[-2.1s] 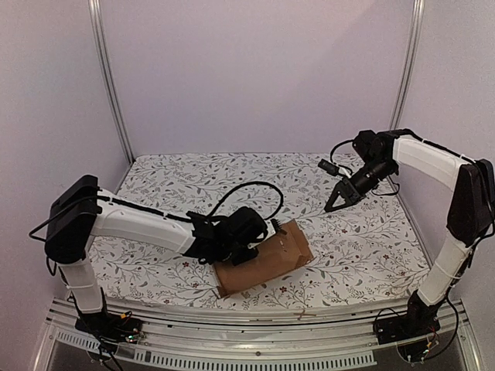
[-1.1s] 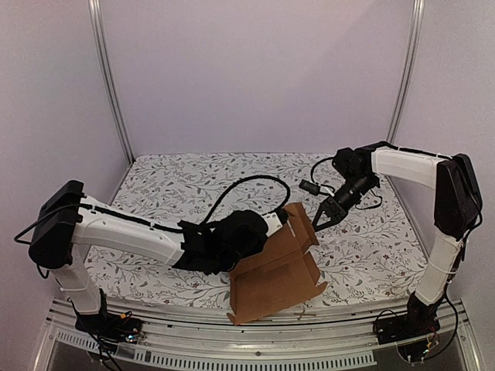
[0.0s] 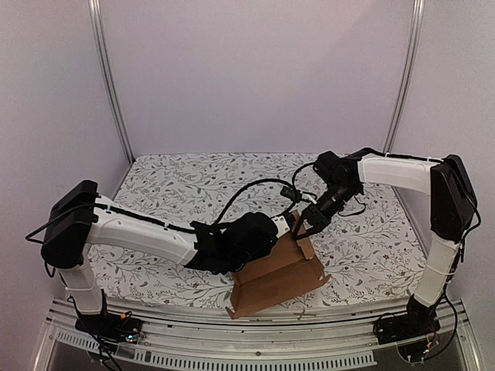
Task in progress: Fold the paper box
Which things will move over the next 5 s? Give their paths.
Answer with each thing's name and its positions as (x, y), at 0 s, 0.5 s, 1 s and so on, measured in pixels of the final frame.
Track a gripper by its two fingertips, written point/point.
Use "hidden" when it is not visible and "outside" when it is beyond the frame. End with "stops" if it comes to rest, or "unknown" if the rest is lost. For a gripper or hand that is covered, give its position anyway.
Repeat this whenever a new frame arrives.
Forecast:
robot's right gripper: (294, 238)/(296, 236) (298, 234)/(300, 232) (307, 227)/(307, 227) (317, 212)/(314, 211) (319, 216)/(319, 218) (312, 222)/(310, 223) (306, 232)/(307, 232) (300, 231)/(303, 230) (298, 235)/(299, 234) (294, 240)/(297, 239) (293, 237)/(295, 236)

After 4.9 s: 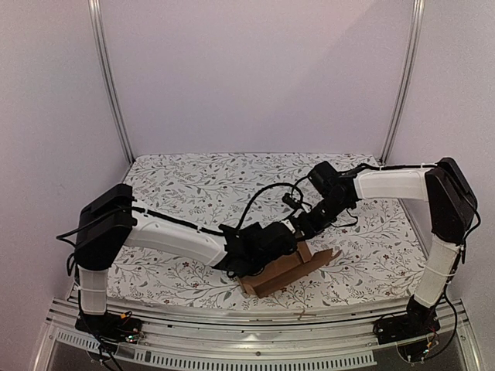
brown cardboard box: (278, 265) (286, 263) (294, 261) (294, 265) (292, 268) (292, 268) (293, 265) (292, 262) (293, 261) (297, 258) (310, 246)
robot's left gripper: (263, 233)/(263, 233) (269, 225)/(276, 232) (245, 218)/(263, 230) (247, 242)/(261, 248) (266, 252)/(273, 254) (266, 261)/(269, 262) (269, 261)/(272, 261) (267, 252)/(271, 253) (265, 255)/(270, 256) (262, 255)/(266, 256) (246, 237)/(257, 240)
robot's right gripper: (292, 239)/(296, 238) (297, 235)/(299, 234) (290, 225)/(291, 224) (294, 248)/(295, 246) (294, 249)/(296, 245) (296, 248)/(297, 247) (301, 242)/(301, 241) (298, 231)/(302, 225) (301, 239)/(305, 233) (305, 235)/(305, 234) (316, 209)/(318, 207)

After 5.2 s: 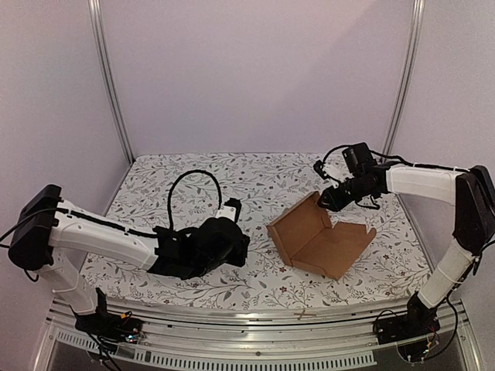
brown cardboard box: (319, 238) (324, 240) (324, 240) (324, 236) (300, 236) (295, 237) (295, 237) (298, 236) (281, 223) (265, 215) (265, 215)
robot's left gripper: (238, 238)/(249, 240) (246, 229)/(263, 233) (247, 219)/(264, 224) (188, 224)/(204, 225) (174, 228)/(190, 230) (228, 216)/(246, 222) (250, 200)/(265, 206) (270, 206)/(271, 207) (245, 197)/(245, 197) (229, 197)/(230, 197) (229, 197)/(229, 197)
robot's right gripper: (318, 204)/(323, 201) (333, 189)/(340, 185) (313, 206)/(320, 207) (292, 219)/(294, 220) (286, 258)/(286, 255) (317, 244)/(316, 229) (348, 221)/(357, 207) (349, 222)/(360, 209) (327, 195)/(340, 186) (298, 192)/(309, 185) (296, 191)/(302, 188)

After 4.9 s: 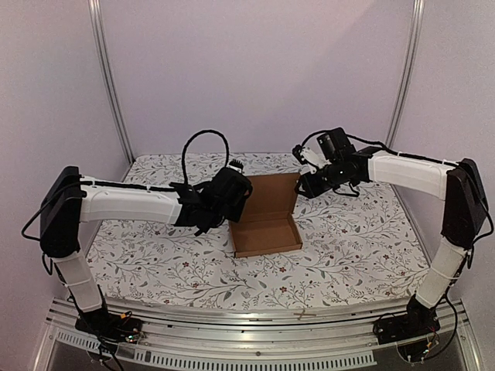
brown cardboard box: (265, 215) (264, 214) (262, 214) (261, 215) (263, 220) (267, 227) (266, 224) (264, 226) (257, 229) (251, 230) (250, 231)
robot's left gripper: (229, 197)/(229, 197) (230, 194)/(230, 194) (223, 193)/(223, 193) (224, 202)/(224, 202) (225, 215)/(225, 215) (232, 221)/(232, 221) (232, 214)/(232, 214) (229, 224)/(229, 224) (222, 236)/(222, 236) (218, 237)/(218, 237) (216, 236)/(217, 236)
robot's right gripper: (297, 190)/(303, 187) (296, 188)/(296, 188) (288, 187)/(288, 187) (287, 193)/(287, 192) (287, 200)/(287, 200) (292, 212)/(293, 212) (292, 208)/(293, 208) (290, 215)/(292, 214) (315, 228)/(321, 223) (304, 211)/(302, 191) (275, 216)/(270, 197)

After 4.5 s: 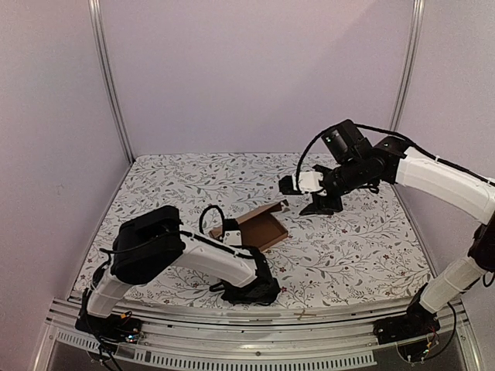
brown cardboard box: (251, 230) (250, 231) (250, 231) (250, 230) (250, 232) (251, 234) (252, 235) (254, 235) (254, 237) (257, 237) (260, 237)
robot's left gripper: (217, 237)/(218, 237) (216, 236)/(217, 236) (208, 234)/(227, 232) (205, 265)/(235, 264) (139, 202)/(162, 191) (207, 220)/(230, 217) (221, 231)/(241, 229) (219, 231)/(236, 228) (215, 235)/(234, 232) (224, 244)/(243, 240) (230, 243)/(248, 240)
robot's right gripper: (302, 213)/(299, 193) (274, 216)/(269, 198) (266, 208)/(266, 208) (268, 210)/(267, 210) (277, 230)/(275, 224) (281, 251)/(278, 239) (280, 249)/(279, 236) (289, 203)/(292, 192) (288, 228)/(295, 225) (285, 232)/(292, 231) (290, 239)/(295, 239)

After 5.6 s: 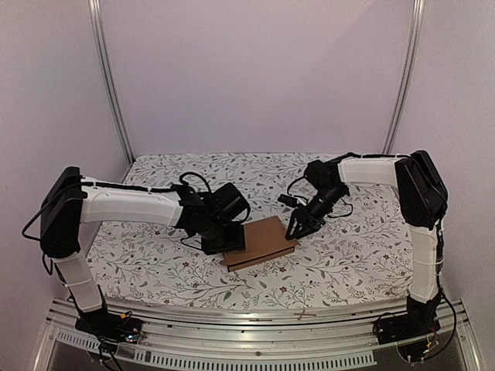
brown cardboard box: (257, 243) (258, 249) (255, 255) (264, 251) (265, 246) (267, 241) (267, 240) (268, 241) (268, 242) (271, 249) (270, 248)
robot's left gripper: (224, 250)/(244, 247) (225, 256)/(246, 253) (221, 265)/(243, 261) (230, 253)/(252, 251) (222, 229)/(244, 227) (227, 248)/(248, 249) (228, 245)/(249, 246) (217, 233)/(239, 234) (224, 249)/(249, 253) (220, 245)/(245, 249) (201, 236)/(223, 243)
robot's right gripper: (287, 238)/(293, 239) (288, 239)/(294, 239) (287, 239)/(294, 240) (290, 244)/(297, 245) (294, 239)/(302, 240) (297, 241)/(306, 241) (298, 244)/(307, 243) (302, 230)/(311, 228) (289, 208)/(296, 200) (301, 246)/(307, 241) (315, 244)/(318, 229)

